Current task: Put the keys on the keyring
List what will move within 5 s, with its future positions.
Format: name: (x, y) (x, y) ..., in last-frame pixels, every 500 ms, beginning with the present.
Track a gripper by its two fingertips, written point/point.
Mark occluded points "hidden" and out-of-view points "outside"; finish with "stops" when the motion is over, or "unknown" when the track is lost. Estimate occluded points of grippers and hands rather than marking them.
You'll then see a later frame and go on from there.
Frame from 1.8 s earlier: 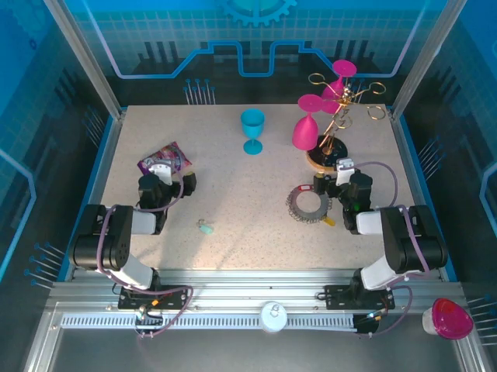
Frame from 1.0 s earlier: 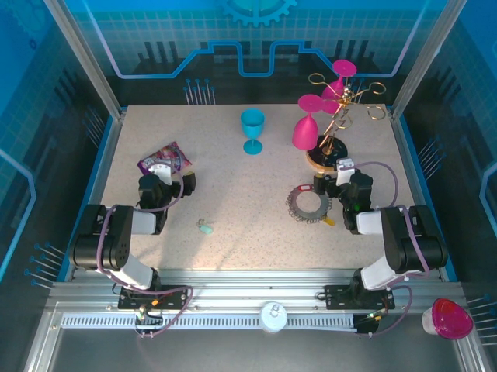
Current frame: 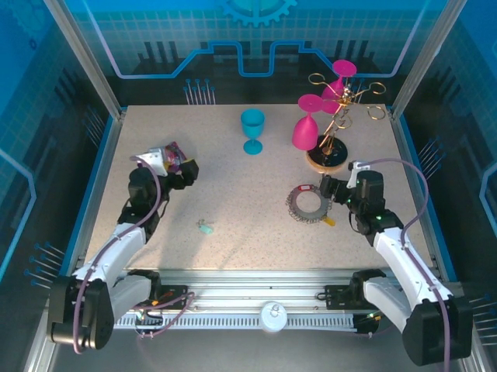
large metal keyring with tags: (309, 203) (309, 203) (309, 203) (309, 203) (309, 203) (310, 202) (310, 202) (309, 198) (298, 204) (295, 207) (295, 209)
robot's left gripper: (169, 162)/(193, 160) (209, 191)/(231, 187) (219, 193)/(242, 187) (218, 192)/(241, 186) (217, 192)/(240, 186) (217, 190)/(240, 185) (217, 190)/(240, 185) (217, 190)/(240, 185) (214, 185)/(237, 180) stops
robot's right gripper: (326, 180)/(348, 183) (289, 204)/(306, 202) (287, 197)/(299, 197) (284, 192)/(295, 191) (288, 194)/(294, 194) (289, 190)/(294, 189) (291, 192)/(296, 191) (292, 190)/(293, 190) (276, 208)/(277, 208) (274, 211)/(275, 211) (276, 215)/(278, 214)

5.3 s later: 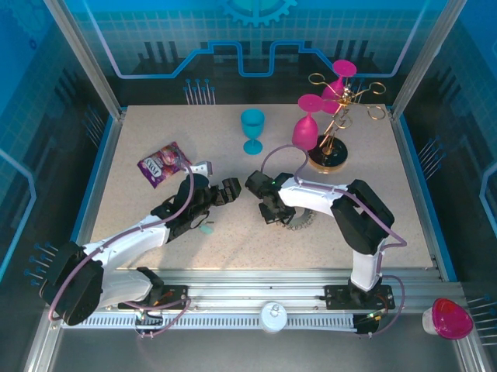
large metal keyring with tags: (295, 209) (296, 210) (296, 210) (295, 208) (289, 207) (274, 207) (259, 208) (258, 218) stops
robot's left gripper: (213, 187)/(236, 182) (213, 187)/(236, 183) (211, 185)/(235, 181) (210, 185)/(234, 181) (208, 174)/(234, 179) (230, 168)/(244, 185) (247, 188)/(252, 199) (253, 197)/(255, 205) (254, 200)/(255, 207) (255, 204)/(255, 208) (253, 206)/(253, 206)
robot's right gripper: (276, 217)/(279, 216) (278, 218)/(280, 217) (278, 218)/(280, 218) (278, 219)/(279, 219) (273, 199)/(274, 199) (266, 189)/(266, 188) (262, 193)/(262, 192) (258, 200)/(258, 200) (254, 203)/(254, 202) (252, 204)/(252, 204) (262, 206)/(263, 195)

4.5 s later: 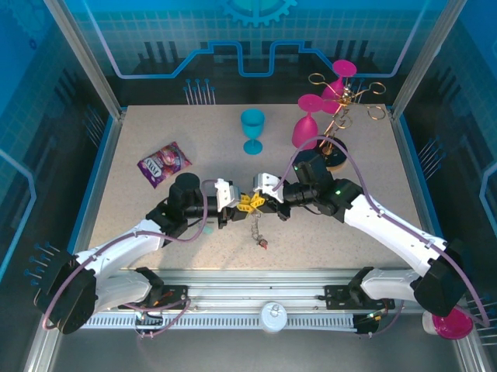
robot's right gripper: (252, 204)/(252, 204) (262, 206)/(264, 195) (258, 209)/(259, 203) (256, 209)/(256, 206) (256, 210)/(256, 205) (254, 208)/(254, 208) (256, 210)/(256, 209) (256, 212)/(256, 211) (261, 214)/(262, 206) (257, 210)/(257, 205) (257, 210)/(257, 209)

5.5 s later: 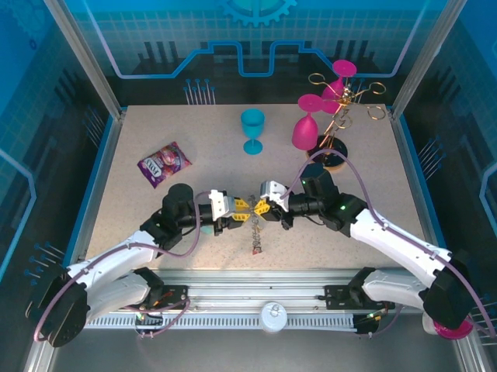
large metal keyring with tags: (254, 222) (250, 223) (252, 224) (252, 225) (251, 226) (252, 224) (252, 224) (253, 224) (249, 220) (240, 212) (234, 211)
robot's left gripper: (249, 208)/(251, 215) (251, 213)/(251, 213) (251, 215)/(251, 215) (251, 215)/(251, 216) (250, 214)/(250, 214) (251, 213)/(251, 213) (251, 213)/(251, 213) (250, 214)/(251, 216) (249, 212)/(249, 212) (237, 202)/(237, 202) (229, 206)/(229, 206)
robot's right gripper: (256, 211)/(256, 210) (255, 211)/(255, 211) (254, 213)/(254, 213) (252, 215)/(252, 215) (259, 216)/(259, 209) (255, 214)/(256, 208) (254, 212)/(254, 212) (253, 215)/(253, 214) (257, 213)/(258, 203) (275, 203)/(279, 195) (273, 203)/(278, 196)

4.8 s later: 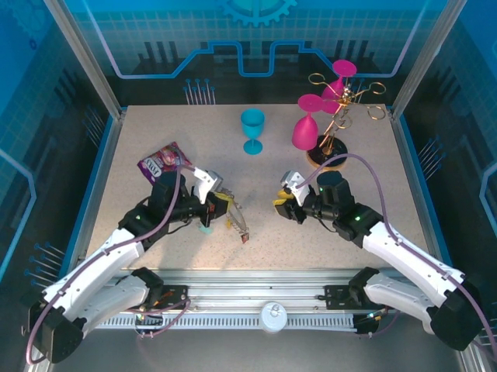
large metal keyring with tags: (235, 212) (233, 211) (231, 209) (230, 208) (231, 208) (231, 210) (231, 212) (231, 213) (237, 217) (237, 222) (237, 225)
robot's left gripper: (232, 201)/(232, 201) (228, 203)/(228, 203) (227, 196)/(227, 196) (220, 190)/(220, 191) (225, 194)/(225, 194) (226, 195)/(226, 195) (227, 196)/(227, 196) (225, 195)/(228, 202) (219, 194)/(223, 201) (230, 209)/(231, 215) (234, 212)/(234, 216)
robot's right gripper: (274, 202)/(278, 195) (272, 202)/(277, 195) (271, 203)/(275, 196) (265, 205)/(268, 198) (243, 208)/(246, 196) (233, 209)/(235, 196) (233, 201)/(234, 197) (233, 201)/(233, 201) (240, 205)/(241, 205) (238, 212)/(238, 211) (238, 214)/(238, 214)

